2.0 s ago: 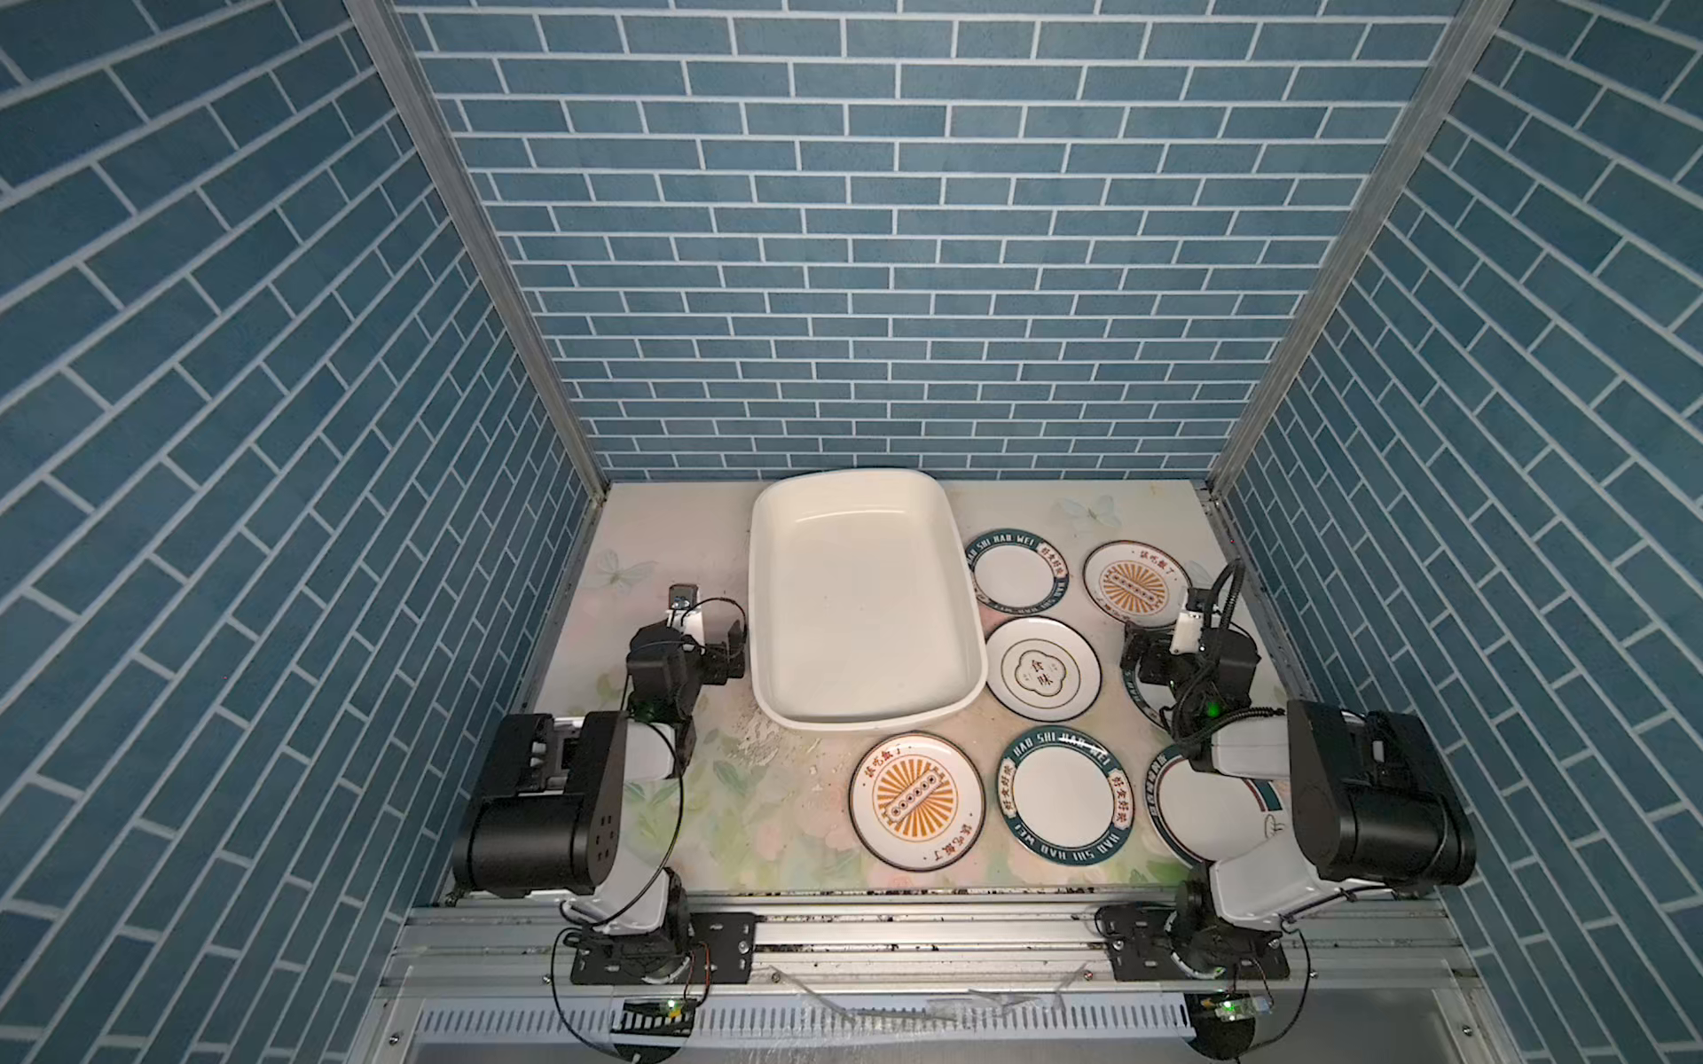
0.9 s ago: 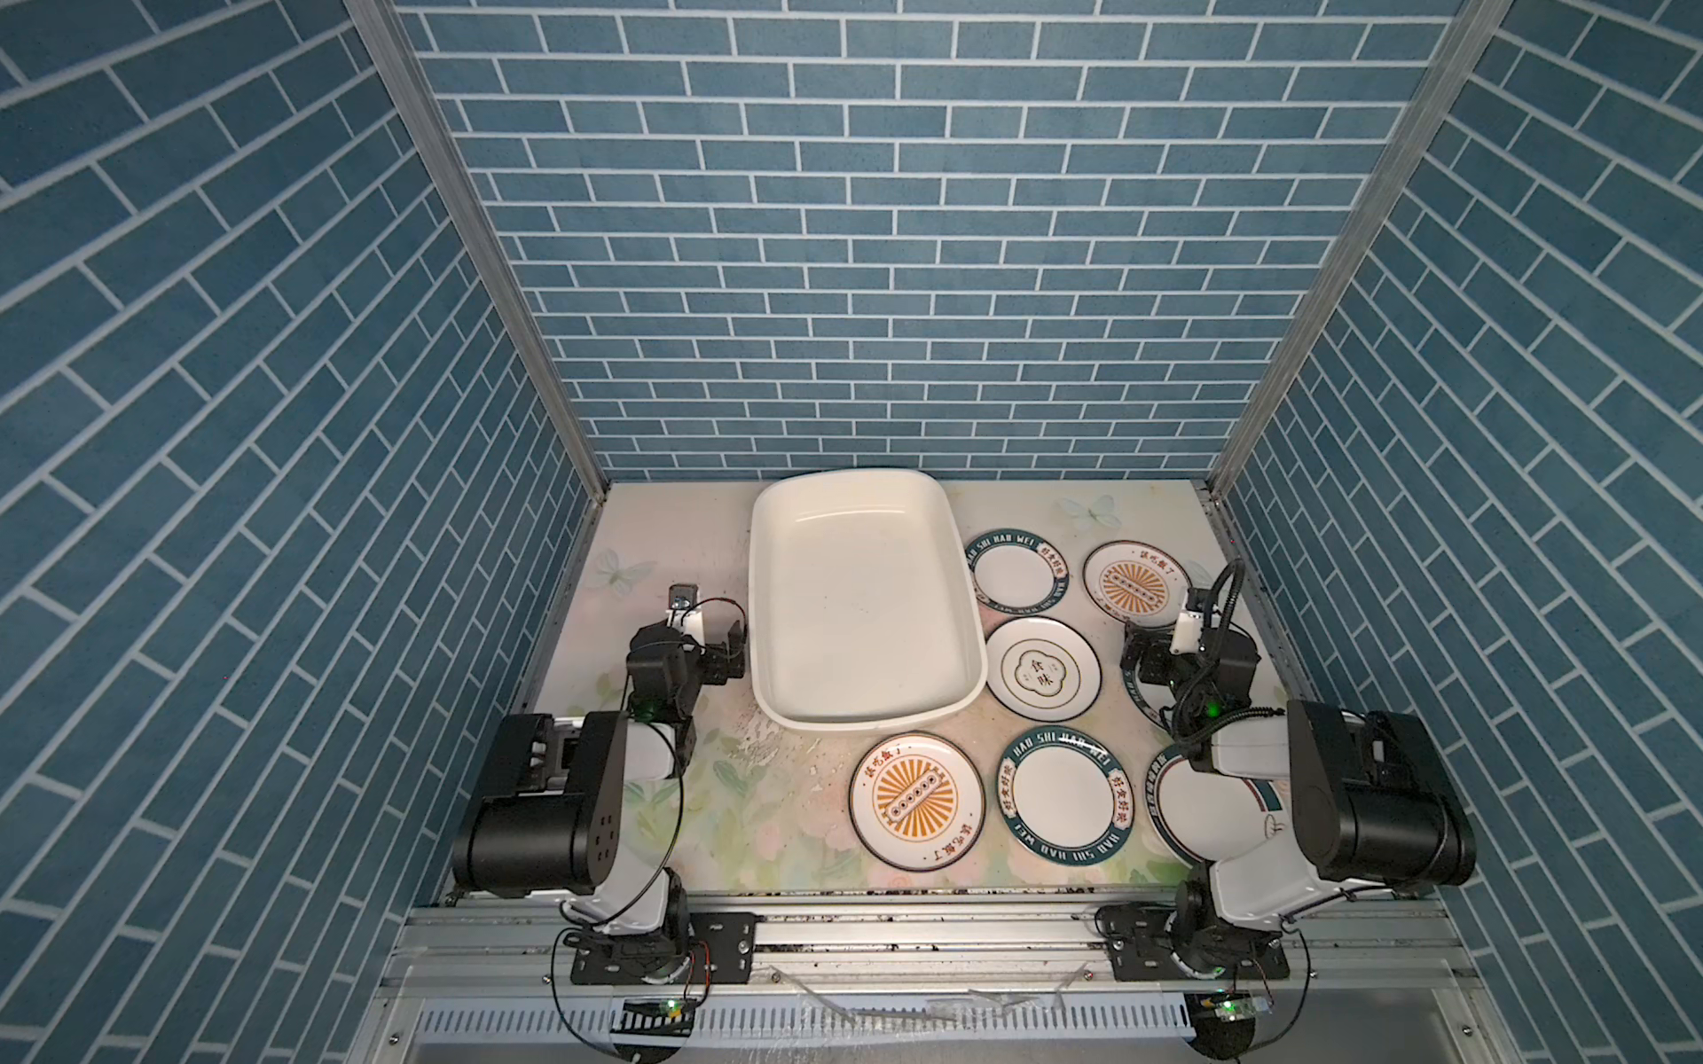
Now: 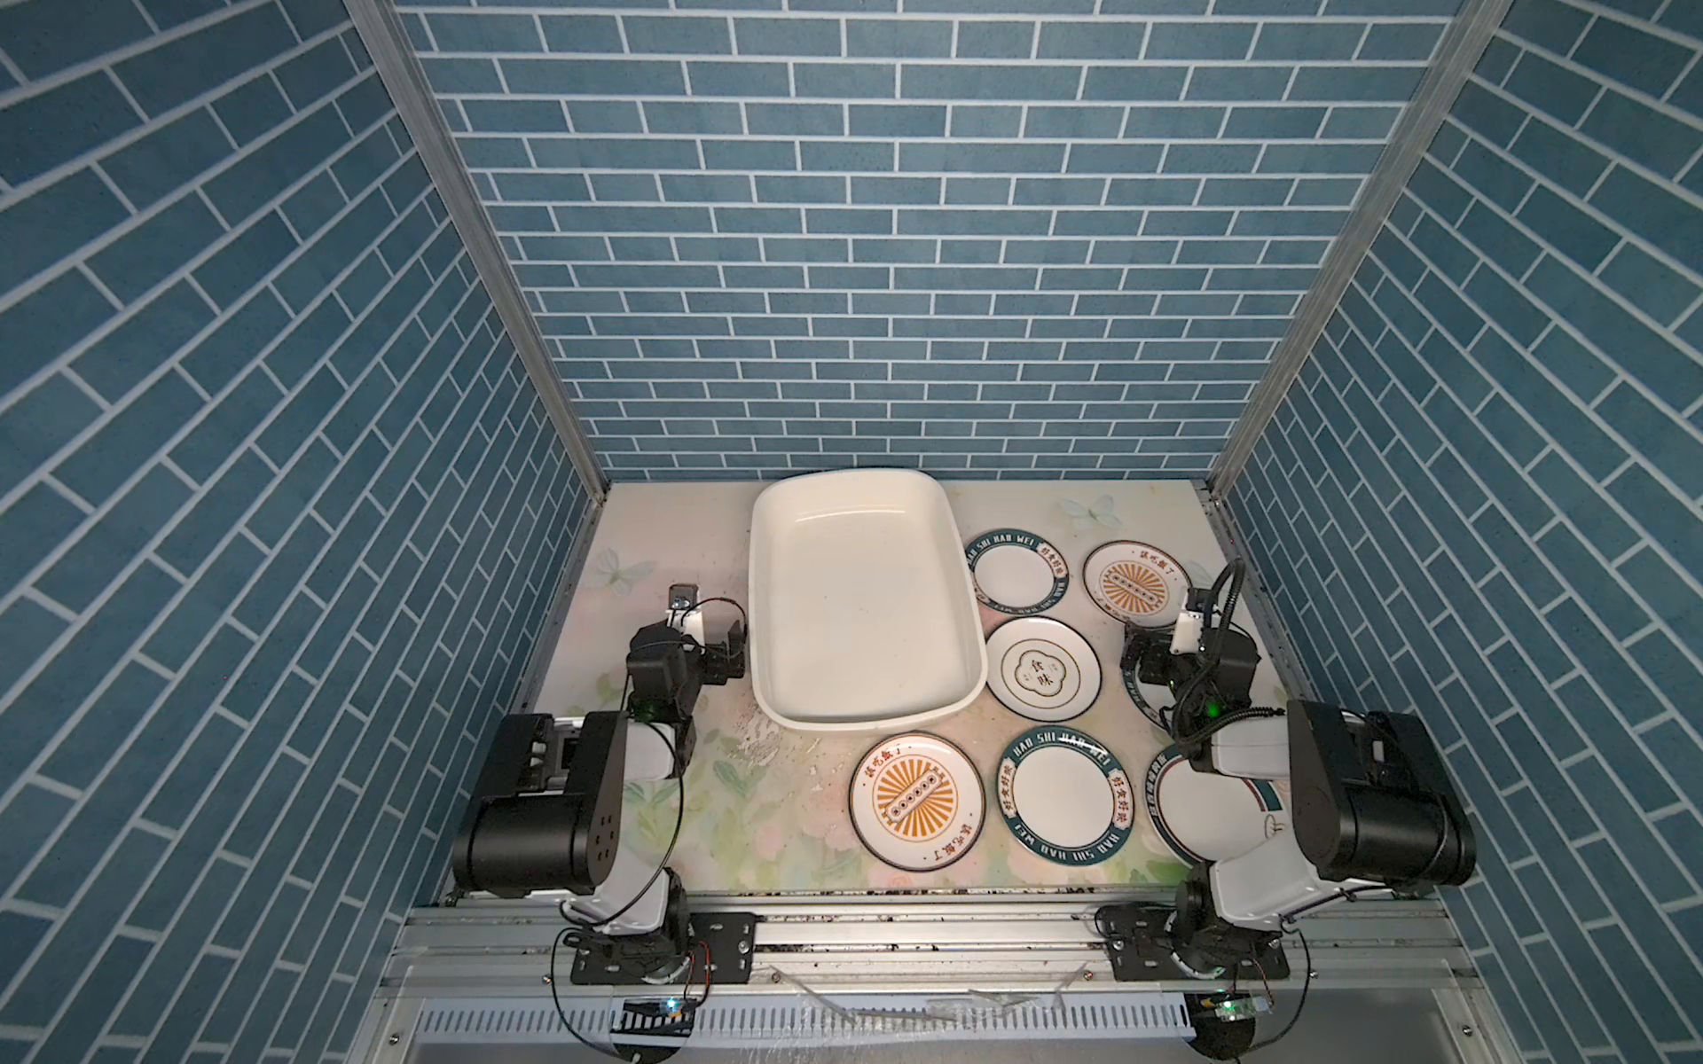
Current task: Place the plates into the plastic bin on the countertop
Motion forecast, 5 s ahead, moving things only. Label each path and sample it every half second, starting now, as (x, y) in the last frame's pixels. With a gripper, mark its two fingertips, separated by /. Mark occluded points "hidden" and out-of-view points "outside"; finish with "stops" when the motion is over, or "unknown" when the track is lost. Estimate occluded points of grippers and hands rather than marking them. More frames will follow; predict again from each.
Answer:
robot's left gripper: (672, 621)/(737, 625) (673, 621)/(738, 625) (660, 607)/(730, 612) (632, 591)/(708, 608) (665, 591)/(736, 612) (716, 617)/(777, 647) stops
robot's right gripper: (1129, 625)/(1190, 632) (1133, 625)/(1196, 633) (1162, 612)/(1228, 628) (1161, 567)/(1219, 605) (1100, 576)/(1139, 609) (1070, 590)/(1102, 618) (1062, 589)/(1093, 616) (1051, 585)/(1078, 608) stops

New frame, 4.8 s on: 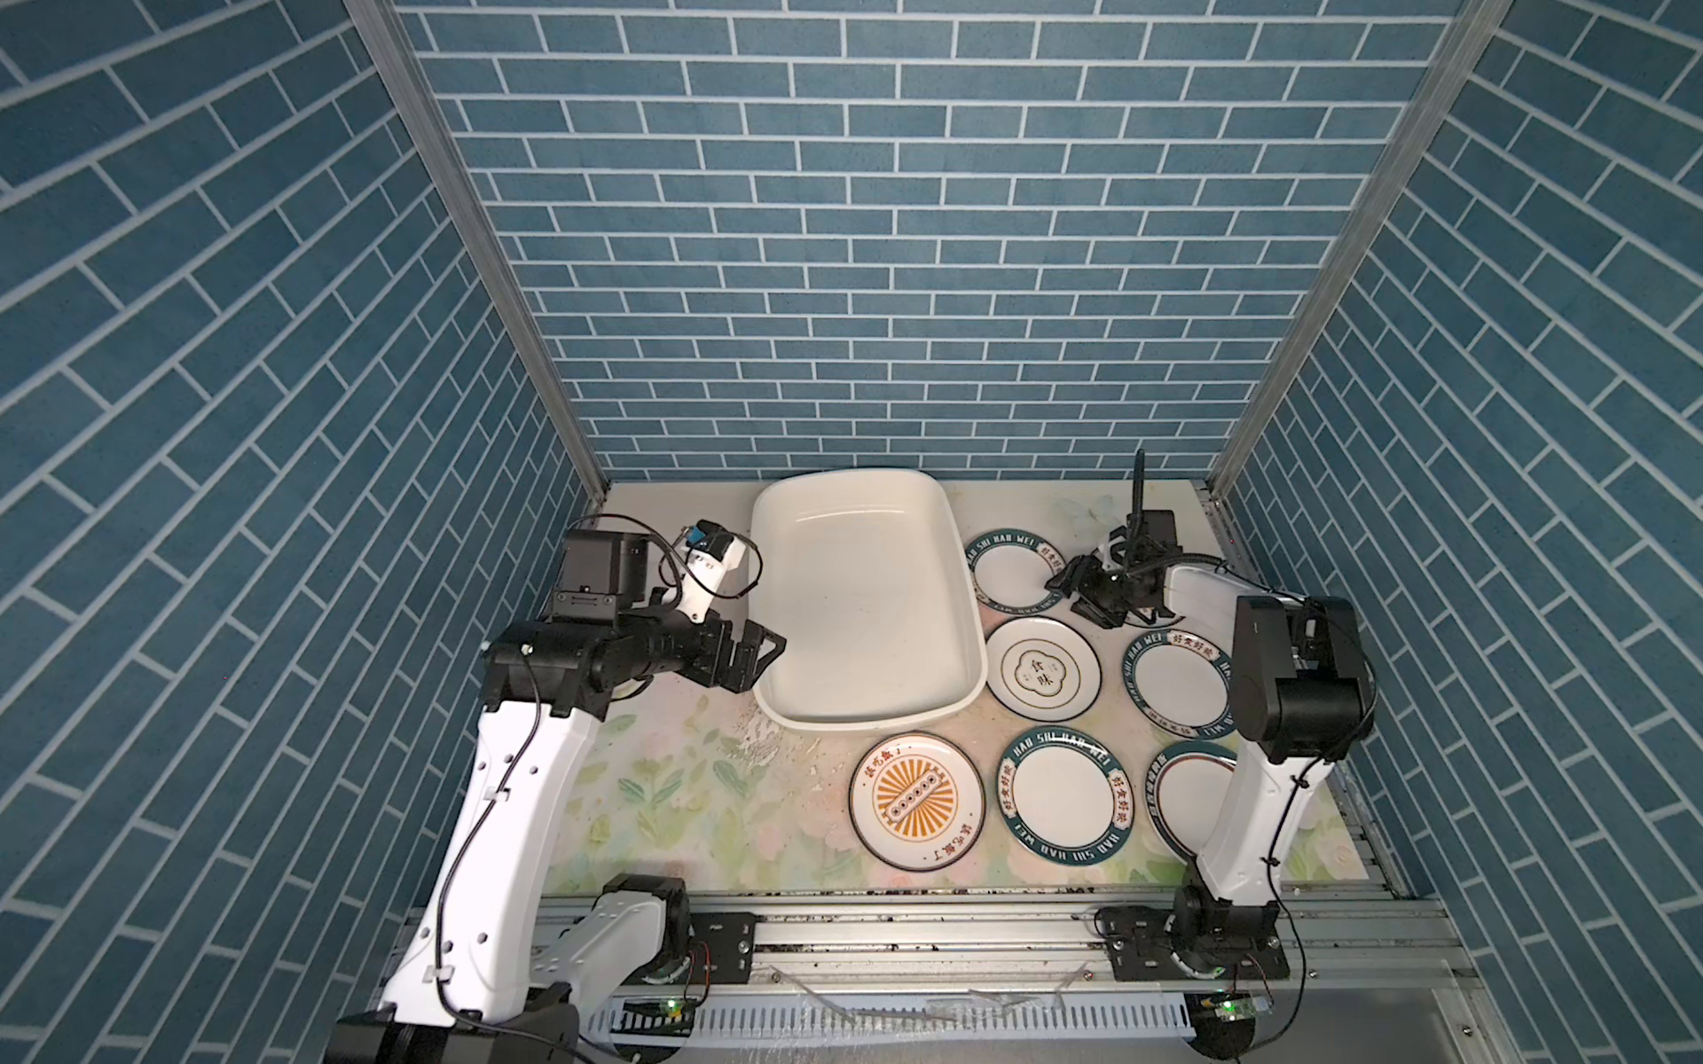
small green-rimmed plate: (1014, 572) (1014, 572) (1011, 569) (1010, 569) (1009, 569) (1004, 563) (1003, 561) (1007, 531) (1021, 494) (965, 488) (897, 503)
robot's left gripper: (720, 619)/(783, 646) (720, 620)/(783, 646) (720, 620)/(783, 646) (752, 630)/(803, 662) (757, 633)/(806, 665) (756, 632)/(806, 665) (754, 630)/(805, 663) (753, 628)/(804, 661) (752, 625)/(804, 659) (743, 621)/(798, 655) (734, 612)/(793, 644)
robot's right gripper: (1045, 585)/(1069, 606) (1044, 584)/(1063, 601) (1045, 577)/(1058, 590) (1043, 580)/(1054, 592) (1044, 584)/(1050, 591) (1042, 575)/(1044, 577) (1041, 573)/(1042, 575) (1049, 542)/(1050, 543) (1070, 508)/(1071, 510) (1048, 497)/(1050, 498) (925, 498)/(927, 499)

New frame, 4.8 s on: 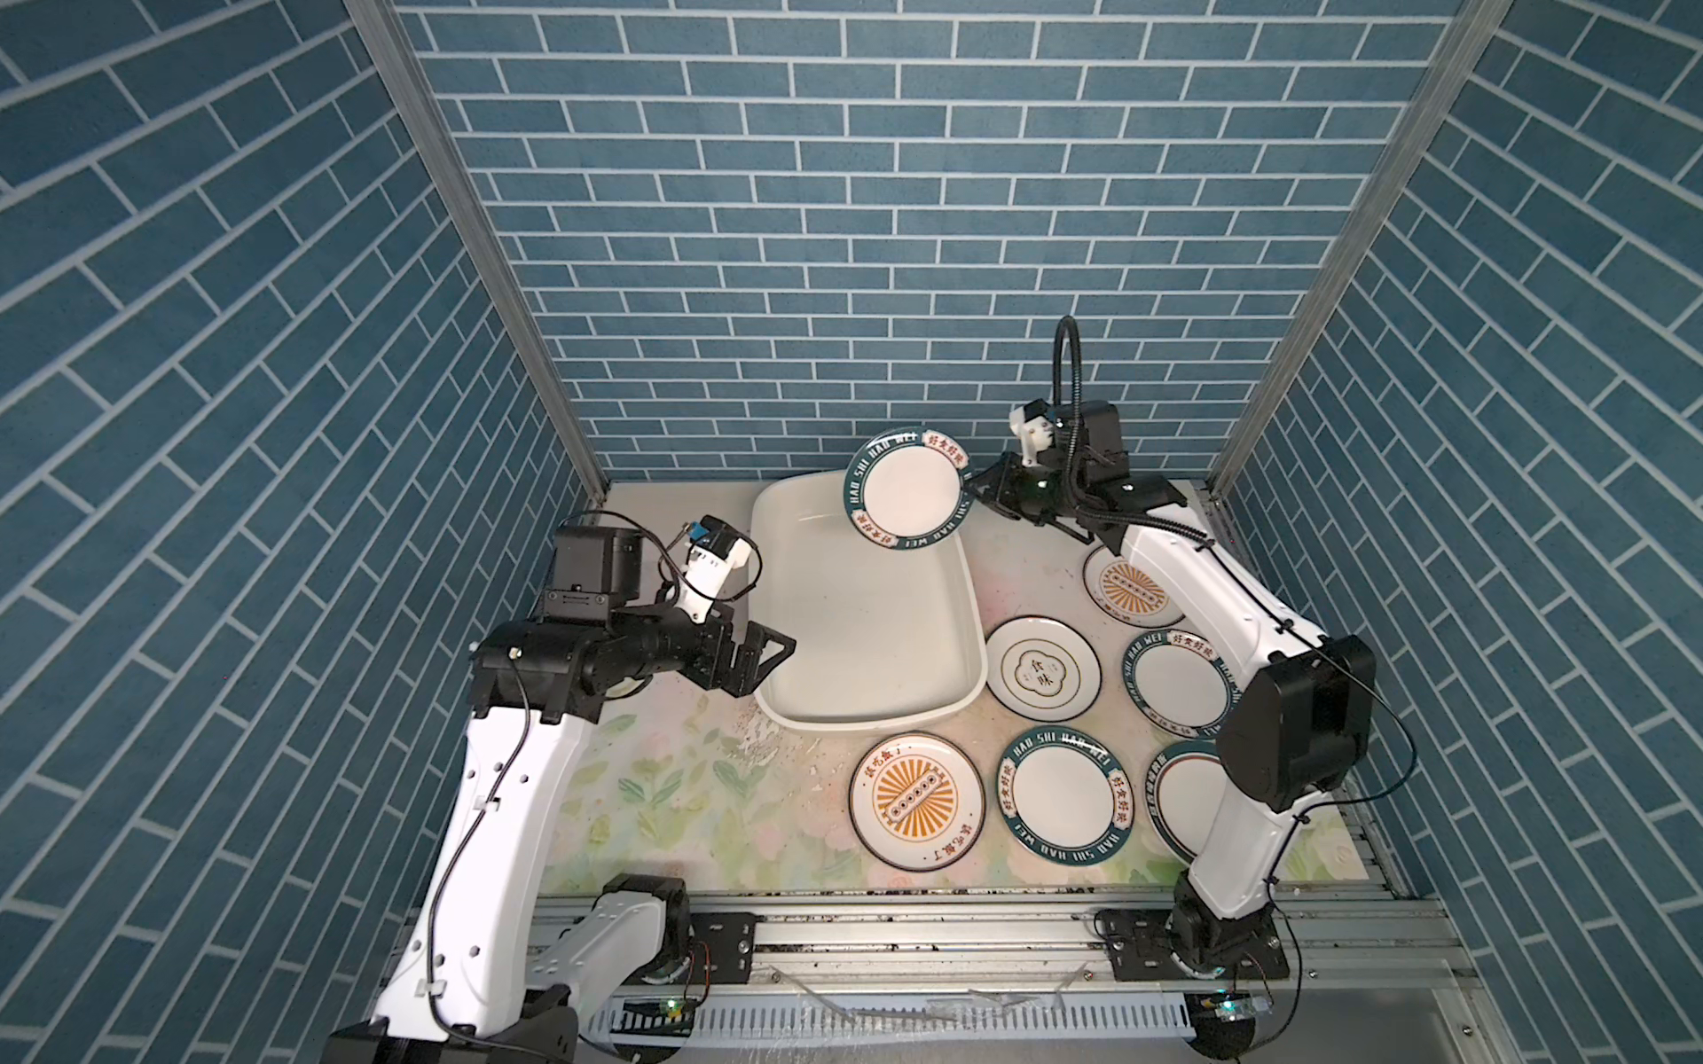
small green-rimmed plate: (910, 489) (870, 531) (846, 550) stops
robot's right gripper: (966, 485)/(968, 486) (897, 539)/(899, 540) (888, 546)/(890, 547) (885, 540)/(887, 541) (884, 545)/(886, 546) (882, 542)/(885, 544) (882, 552)/(886, 555) (880, 551)/(889, 557) (884, 556)/(898, 566) (894, 563)/(912, 573) (903, 552)/(924, 561)

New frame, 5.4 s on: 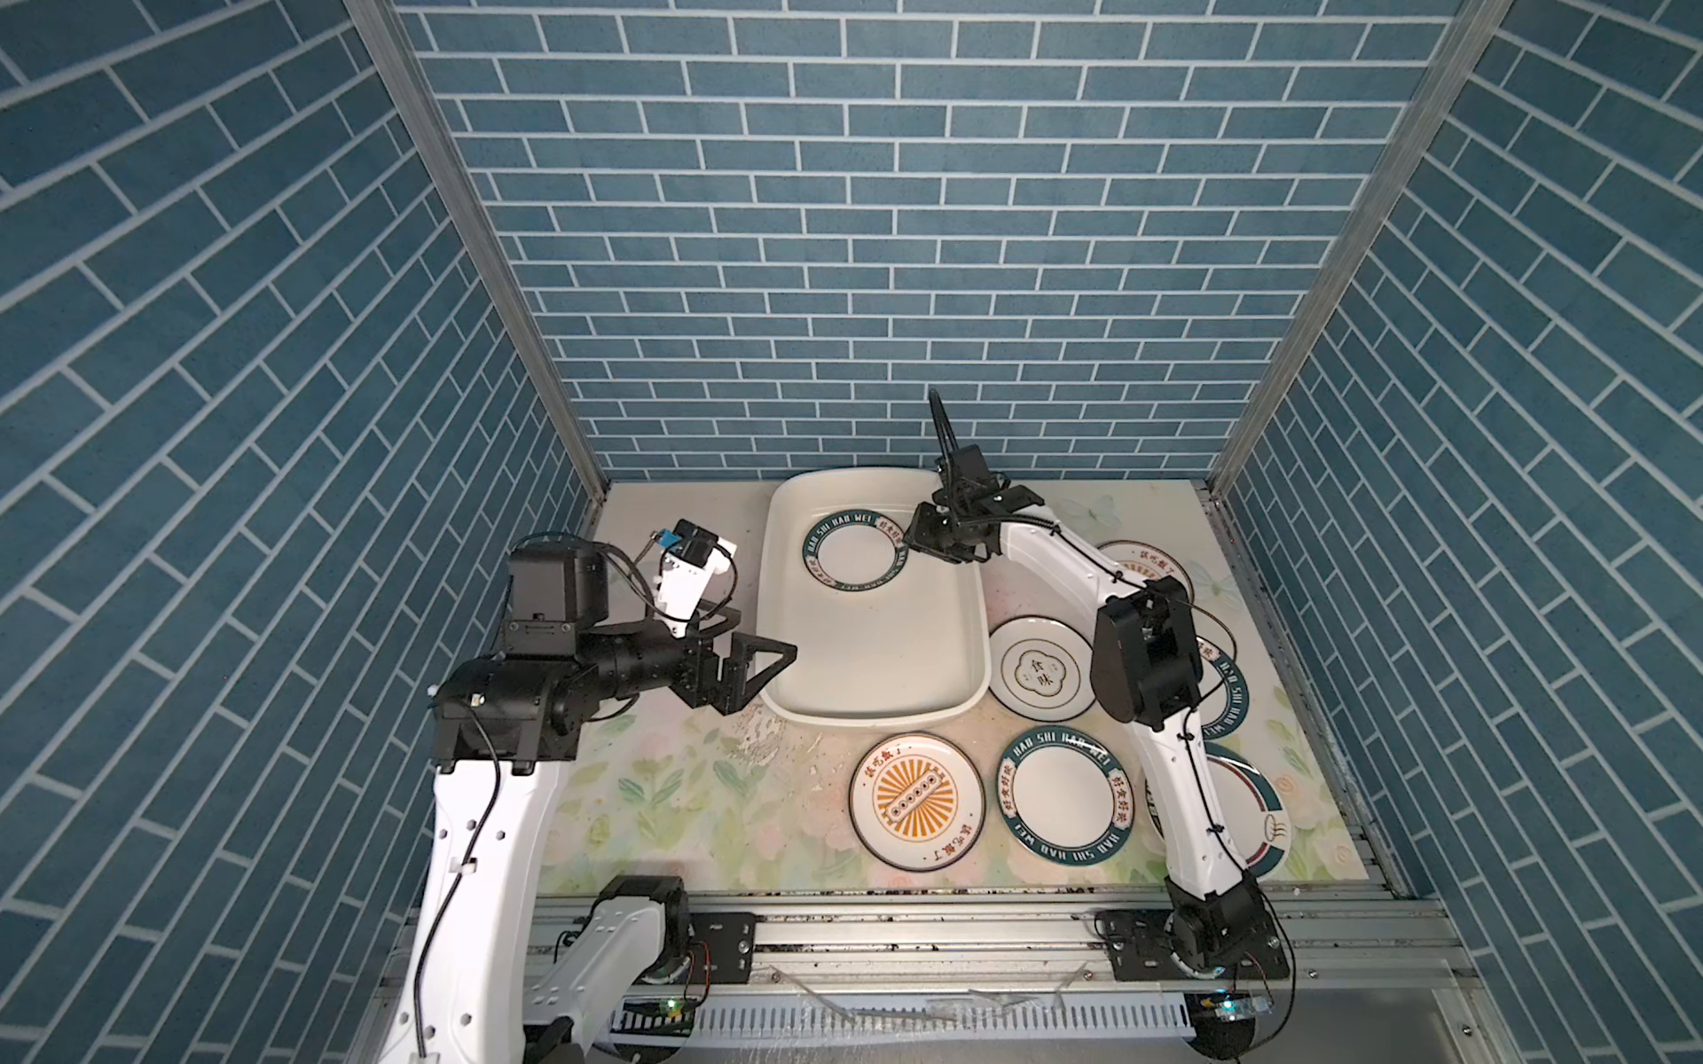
robot's left gripper: (740, 617)/(793, 652) (737, 623)/(791, 665) (741, 627)/(793, 670) (756, 646)/(800, 692) stops
robot's right gripper: (902, 538)/(923, 545) (969, 507)/(995, 513) (1080, 624)/(1107, 638) (1090, 671)/(1113, 688) (1086, 685)/(1108, 702) (1077, 683)/(1096, 699) stops

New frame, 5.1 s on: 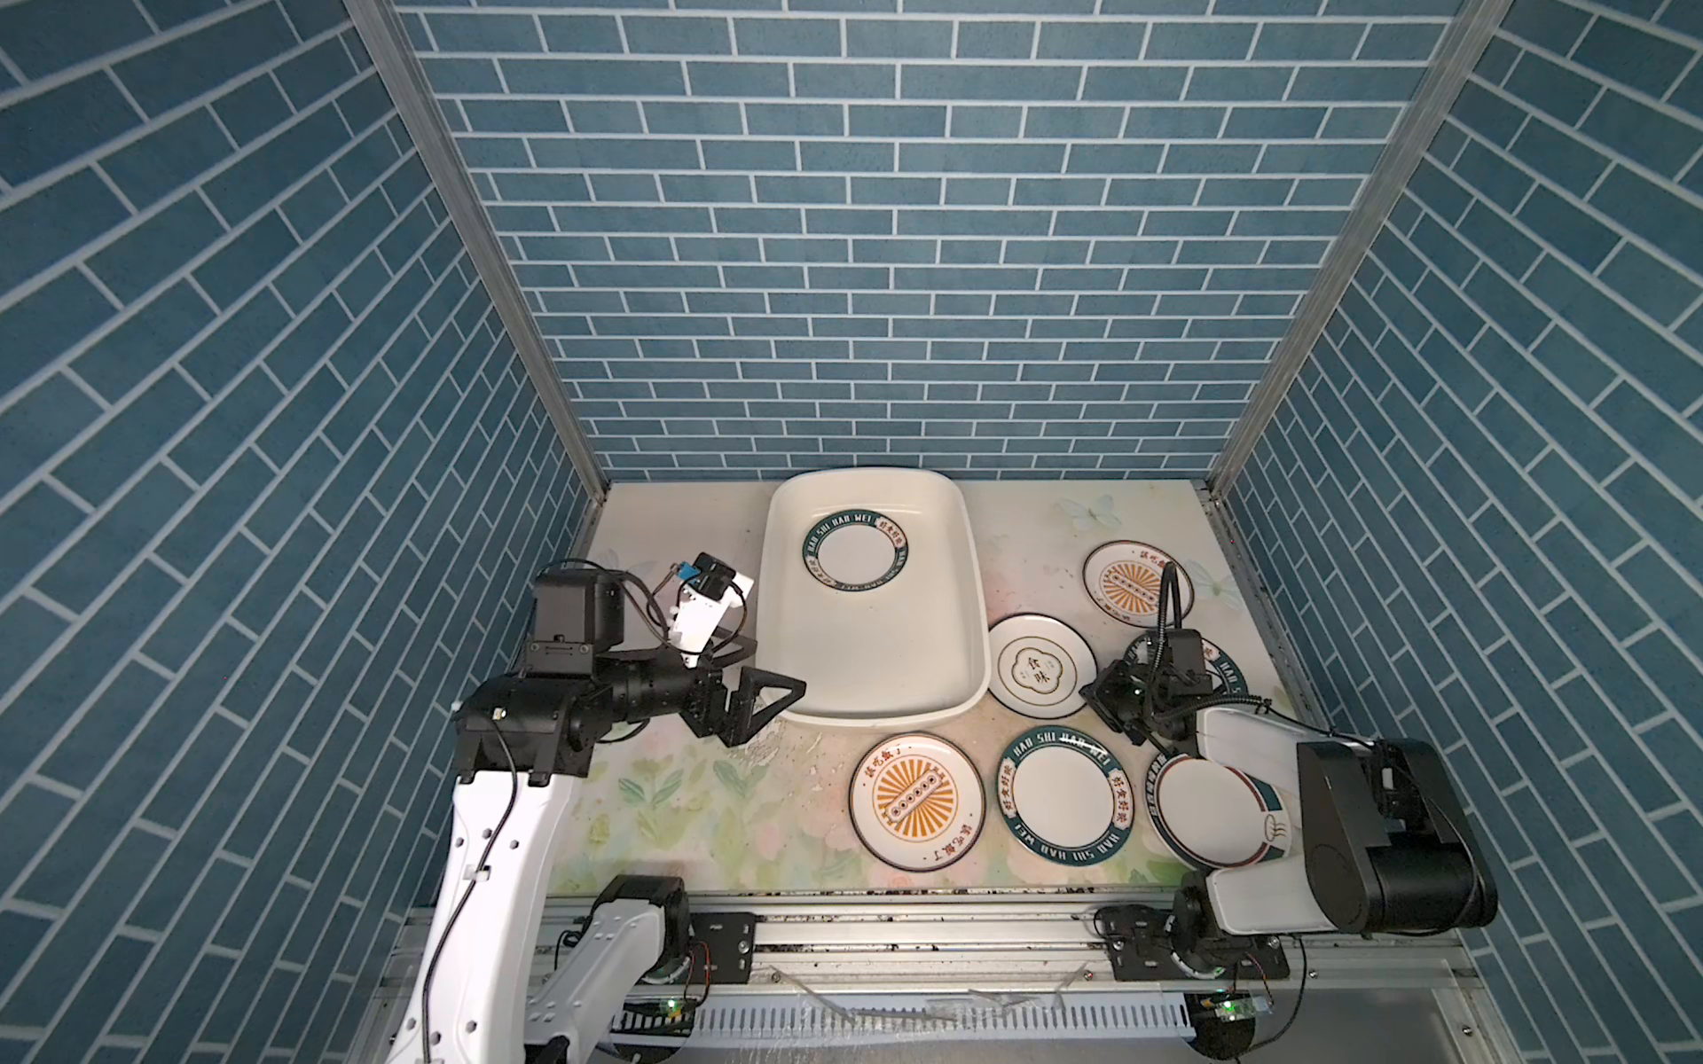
white plate with black pattern: (1040, 665) (1040, 663) (1041, 655) (1048, 622) (1064, 589) (1071, 559) (1062, 545) (1037, 534) (980, 547) (902, 586) (860, 625)
robot's right gripper: (1083, 691)/(1088, 698) (1083, 685)/(1086, 689) (1087, 675)/(1088, 677) (1099, 637)/(1101, 639) (1117, 597)/(1119, 599) (1128, 573)/(1130, 575) (1121, 559)/(1123, 560) (1093, 545)/(1095, 546) (1029, 541)/(1031, 542) (955, 573)/(957, 574) (909, 610)/(912, 611)

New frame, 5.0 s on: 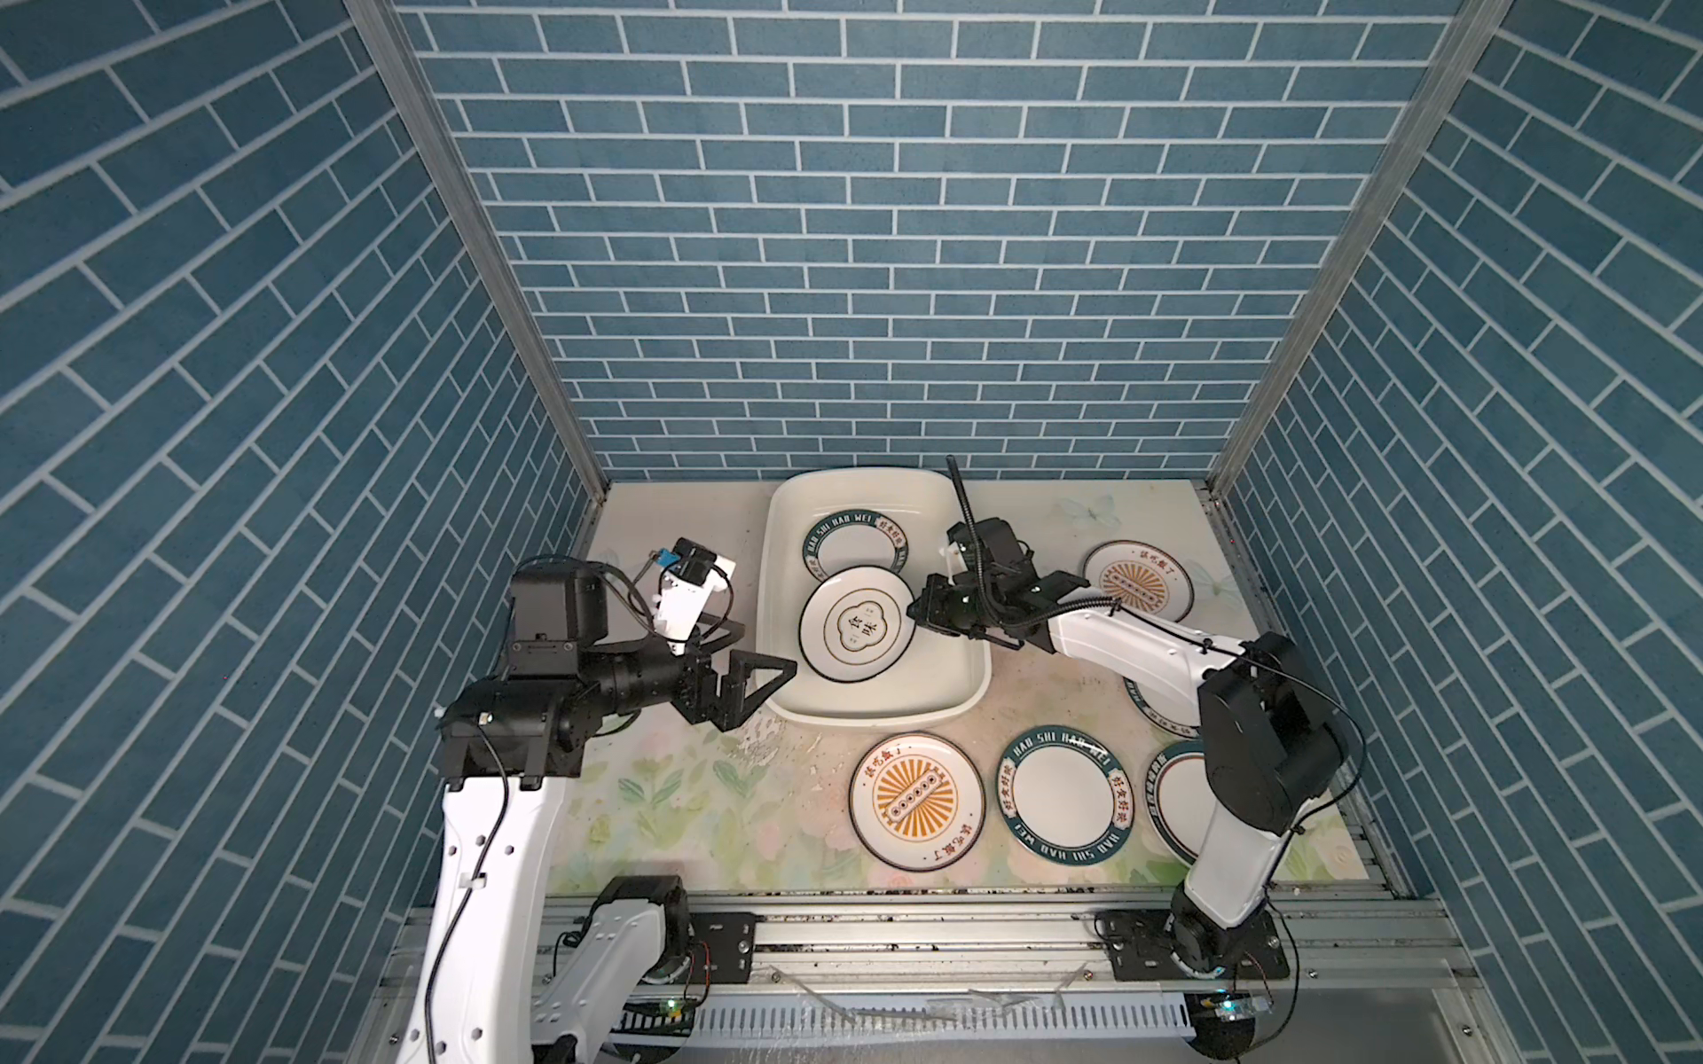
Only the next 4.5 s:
robot's right gripper: (909, 610)/(912, 611) (906, 633)/(908, 634) (901, 630)/(903, 631) (902, 636)/(904, 637) (903, 643)/(907, 644) (906, 654)/(914, 657) (904, 642)/(917, 647) (899, 580)/(915, 584) (1007, 547)/(1026, 551) (1074, 594)/(1101, 603)

